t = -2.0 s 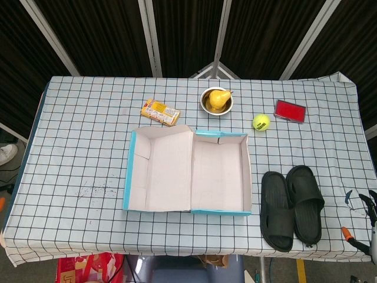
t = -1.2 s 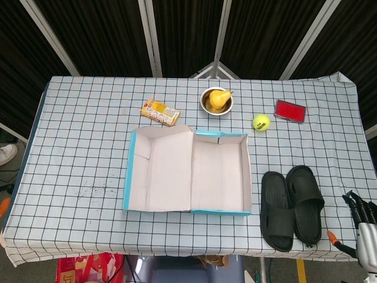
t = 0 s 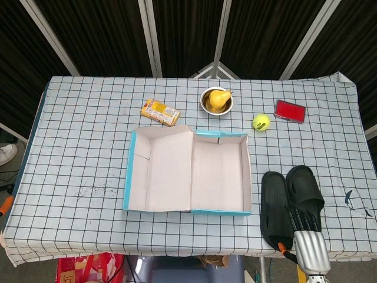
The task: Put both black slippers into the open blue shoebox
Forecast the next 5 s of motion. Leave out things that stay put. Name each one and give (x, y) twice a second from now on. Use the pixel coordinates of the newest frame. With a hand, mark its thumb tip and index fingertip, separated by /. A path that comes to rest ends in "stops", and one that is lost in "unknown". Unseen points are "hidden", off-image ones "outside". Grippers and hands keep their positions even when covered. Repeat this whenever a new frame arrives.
black slipper: (277, 212) (277, 212) (277, 212) (277, 212) (277, 212) (277, 212) (276, 213) (284, 205) (296, 187) (267, 166) (229, 151)
right robot hand: (280, 243)/(289, 210) (277, 237)/(284, 205) (276, 234)/(282, 204) (278, 238)/(282, 206) (277, 238)/(280, 206) (279, 237)/(280, 204) (278, 237)/(279, 208) (286, 230)/(290, 202) (297, 213)/(305, 183) (272, 192)/(280, 159) (234, 176)/(239, 142)

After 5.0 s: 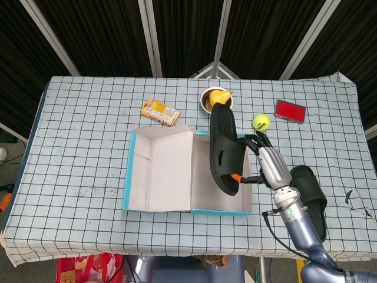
black slipper: (226, 150) (230, 161) (236, 174) (227, 176) (219, 173) (210, 171) (206, 169) (206, 171) (210, 172) stops
right robot hand: (232, 175)/(237, 141) (234, 184)/(239, 152) (238, 194)/(245, 162) (231, 194)/(237, 163) (222, 190)/(229, 160) (212, 187)/(221, 158) (207, 184)/(216, 156) (208, 185)/(216, 158) (211, 187)/(220, 160) stops

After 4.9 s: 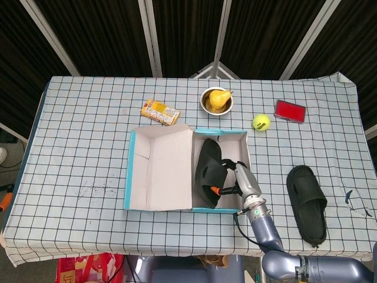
open blue shoebox: (189, 169) (189, 170) (189, 171) (189, 171) (189, 173) (188, 179) (188, 178) (190, 175) (192, 169) stops
right robot hand: (211, 188)/(220, 162) (211, 190)/(220, 164) (211, 192)/(219, 166) (211, 195)/(219, 168) (212, 198)/(218, 170) (212, 200)/(218, 172) (212, 198)/(216, 168) (213, 193)/(218, 165) (215, 189)/(222, 161) (215, 193)/(223, 159) (217, 195)/(224, 157)

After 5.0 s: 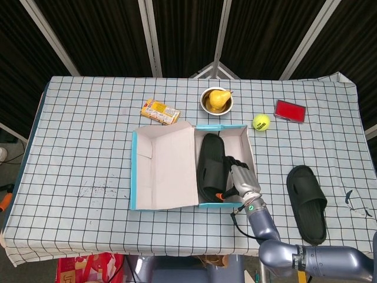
right robot hand: (217, 195)/(223, 157) (227, 191)/(232, 150) (275, 188)/(285, 145) (297, 196)/(303, 156) (298, 201)/(299, 162) (297, 202)/(295, 164) (307, 199)/(304, 161) (313, 199)/(309, 161) (311, 200)/(308, 163) (313, 199)/(309, 163) (315, 199)/(311, 166)
left robot hand: (11, 194)/(0, 162) (10, 194)/(0, 162) (9, 194)/(0, 162) (10, 193)/(0, 162) (12, 191)/(0, 160) (9, 190)/(0, 159) (13, 188)/(2, 156) (16, 187)/(3, 153) stops

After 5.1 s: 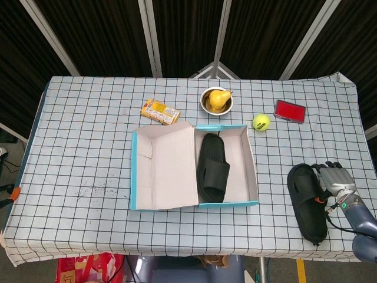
black slipper: (308, 203) (308, 203) (307, 203) (312, 200) (319, 190) (320, 166) (276, 153) (246, 155) (238, 154) stops
right robot hand: (316, 199)/(311, 167) (314, 199)/(312, 169) (314, 196)/(311, 170) (321, 195)/(318, 168) (330, 185)/(329, 157) (335, 163)/(336, 134) (290, 148)/(289, 120) (259, 150)/(256, 124) (251, 150)/(248, 125) stops
left robot hand: (19, 187)/(7, 153) (20, 187)/(9, 153) (21, 187)/(11, 153) (20, 187)/(9, 153) (19, 187)/(8, 153) (19, 187)/(8, 153) (16, 187)/(5, 153) (16, 186)/(4, 152) (19, 186)/(9, 152) (22, 186)/(12, 152) (25, 187)/(16, 153)

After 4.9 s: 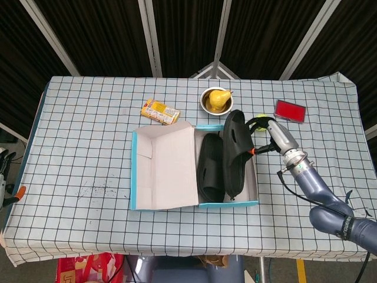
black slipper: (237, 153) (237, 159) (236, 162) (237, 165) (238, 165) (239, 166) (238, 166) stops
right robot hand: (249, 152)/(246, 124) (249, 156)/(244, 130) (248, 159)/(243, 134) (249, 163)/(244, 139) (250, 164)/(245, 139) (250, 165)/(245, 139) (249, 165)/(245, 140) (248, 167)/(243, 138) (250, 169)/(243, 137) (256, 170)/(249, 137) (258, 154)/(255, 135)

